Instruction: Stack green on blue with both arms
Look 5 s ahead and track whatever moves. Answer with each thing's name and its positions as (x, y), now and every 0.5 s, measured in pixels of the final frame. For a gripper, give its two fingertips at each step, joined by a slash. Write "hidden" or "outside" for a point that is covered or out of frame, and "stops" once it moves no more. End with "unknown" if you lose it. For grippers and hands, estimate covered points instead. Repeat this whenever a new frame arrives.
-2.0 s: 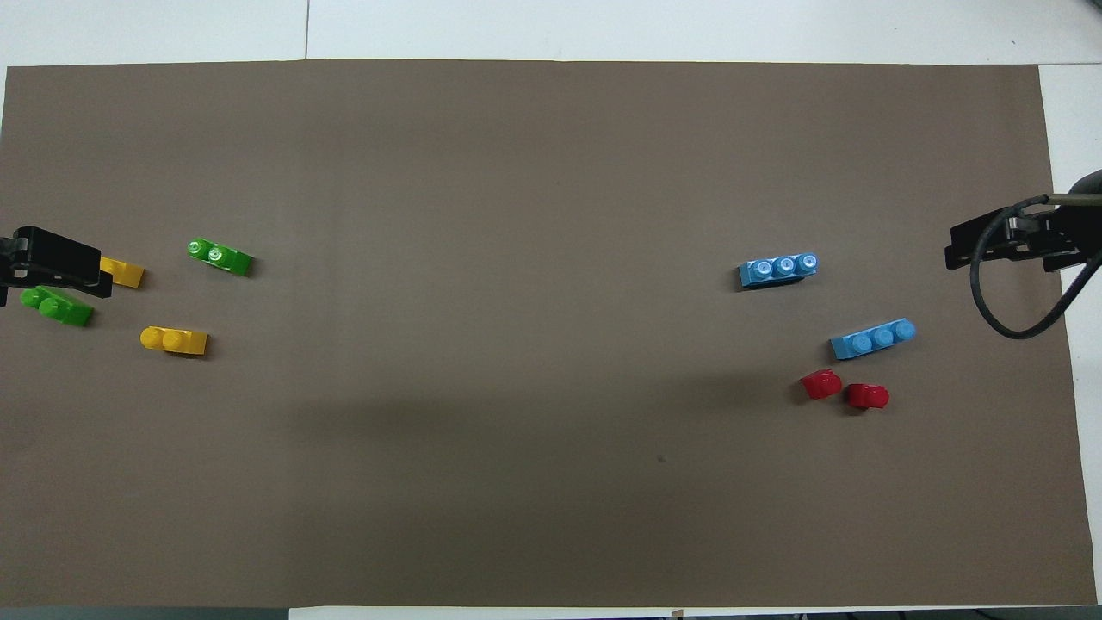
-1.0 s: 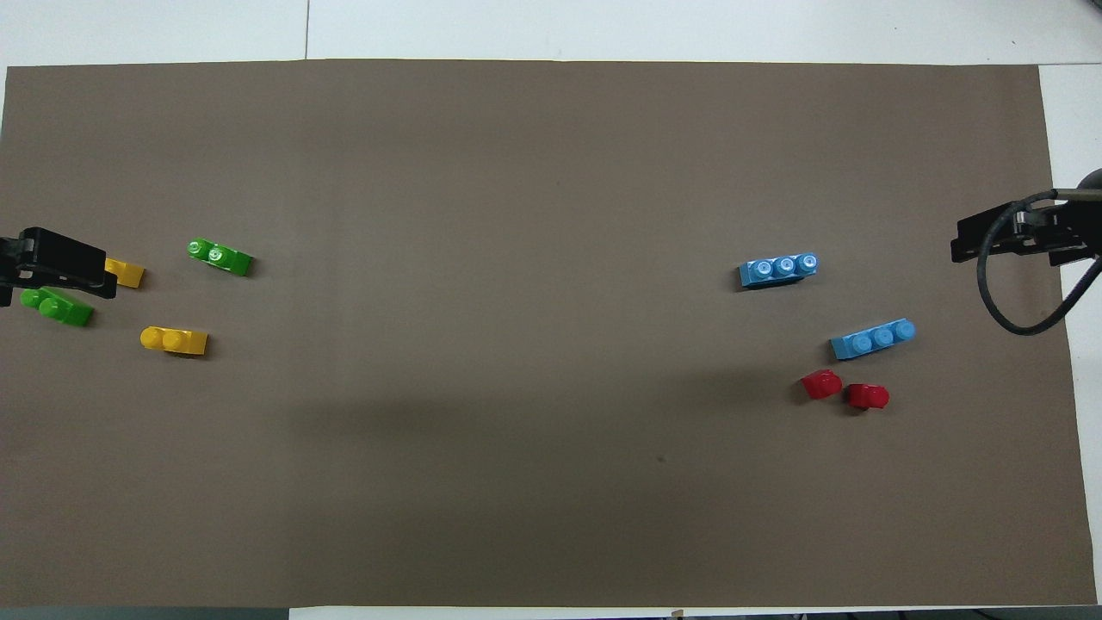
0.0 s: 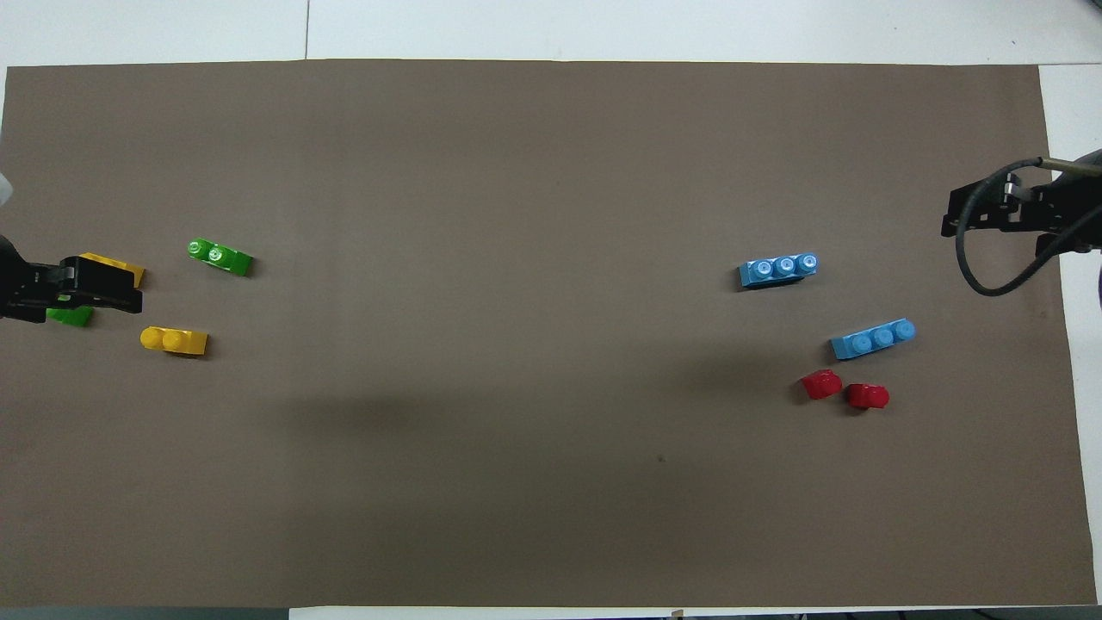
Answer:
robot's left gripper: (130, 300)/(39, 310) (139, 303)/(52, 314) (164, 293)/(87, 315) (181, 253)/(123, 299) (194, 218)/(162, 276) (202, 208)/(179, 267) (212, 226)/(190, 283) (204, 226)/(186, 284) (210, 227)/(192, 284) (209, 240)/(200, 269) (206, 234)/(199, 254)
robot's right gripper: (1040, 245)/(950, 226) (967, 236)/(900, 192) (901, 245)/(858, 185) (862, 252)/(834, 188) (843, 260)/(821, 196) (838, 272)/(816, 211) (833, 284)/(811, 224) (822, 290)/(801, 231) (820, 288)/(802, 230) (816, 291)/(800, 236) (804, 284)/(796, 252)

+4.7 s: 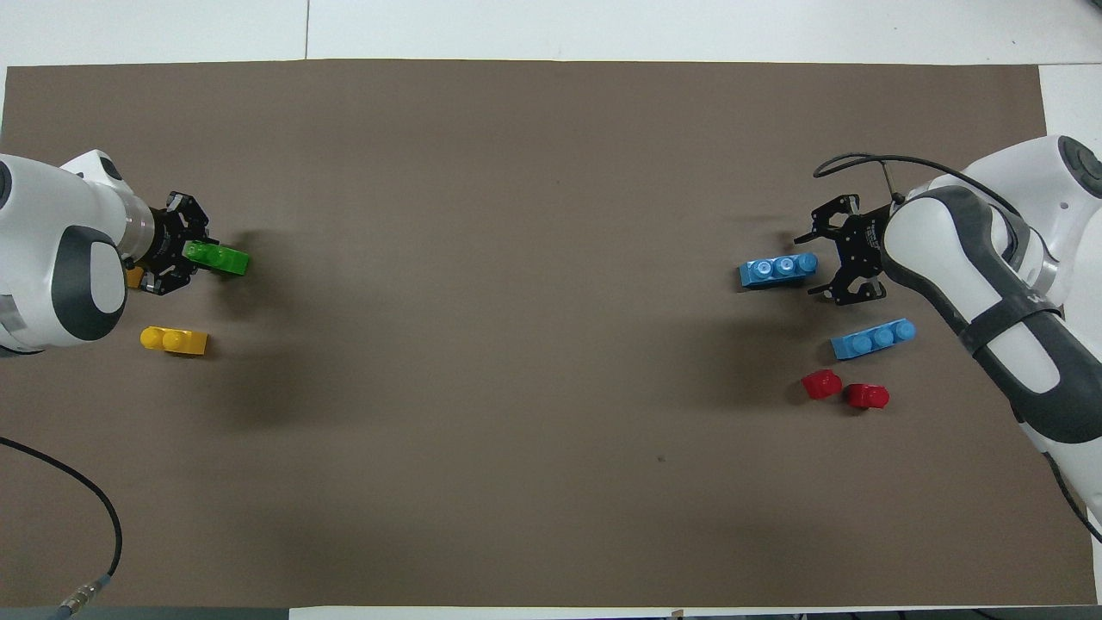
green brick: (215, 257) (215, 247) (236, 250) (284, 260) (323, 269) (359, 275) (414, 291) (472, 314) (493, 322) (502, 316) (507, 315)
blue brick: (778, 270) (777, 269) (769, 256) (671, 254) (582, 263) (527, 291) (517, 312) stops
robot's left gripper: (207, 240)/(201, 261) (206, 232)/(200, 253) (226, 234)/(219, 256) (278, 244)/(271, 268) (308, 253)/(303, 279) (345, 261)/(342, 287) (401, 265)/(399, 291) (463, 302)/(462, 327) (481, 309)/(480, 332) (488, 300)/(488, 323) (491, 300)/(491, 322)
robot's right gripper: (811, 289)/(798, 243) (799, 277)/(794, 256) (793, 266)/(790, 244) (701, 267)/(698, 244) (591, 278)/(594, 255) (556, 302)/(558, 279) (542, 325)/(542, 302) stops

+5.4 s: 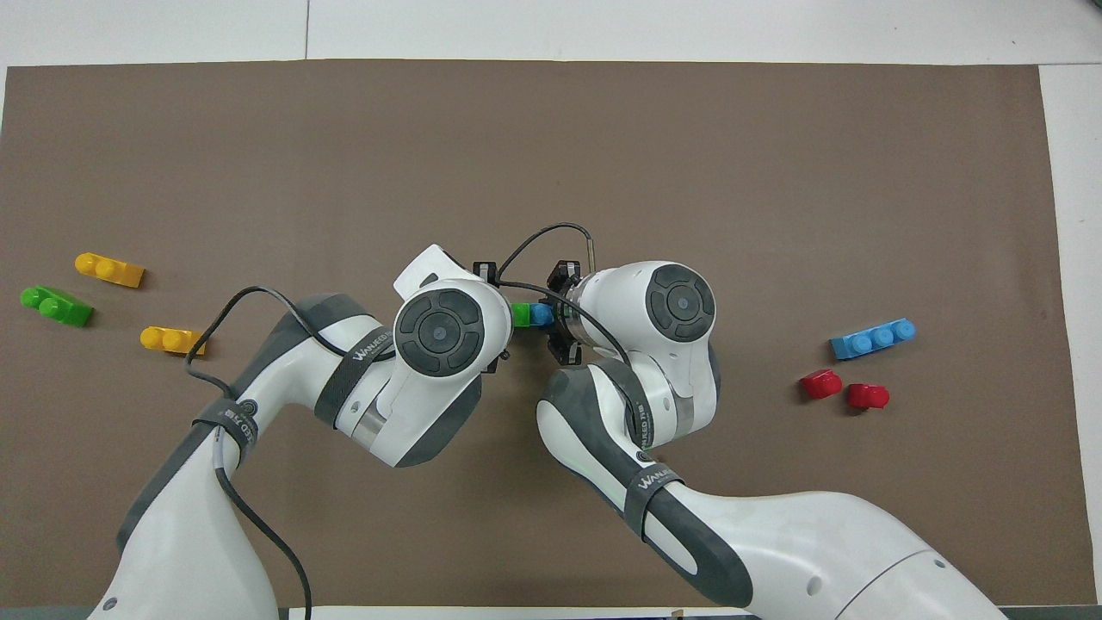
robot's left gripper: (492, 299)/(492, 324) (475, 268)/(474, 331) (393, 245)/(386, 309) (311, 234)/(291, 295) (244, 228)/(199, 279) (194, 236)/(124, 270) (152, 272)/(62, 290) (135, 312)/(35, 325) (138, 301)/(40, 308) (139, 288)/(41, 301) (147, 285)/(52, 299)
robot's right gripper: (544, 325)/(544, 303) (550, 337)/(550, 285) (640, 300)/(627, 238) (807, 280)/(763, 228) (929, 287)/(860, 254) (1012, 295)/(924, 284) stops

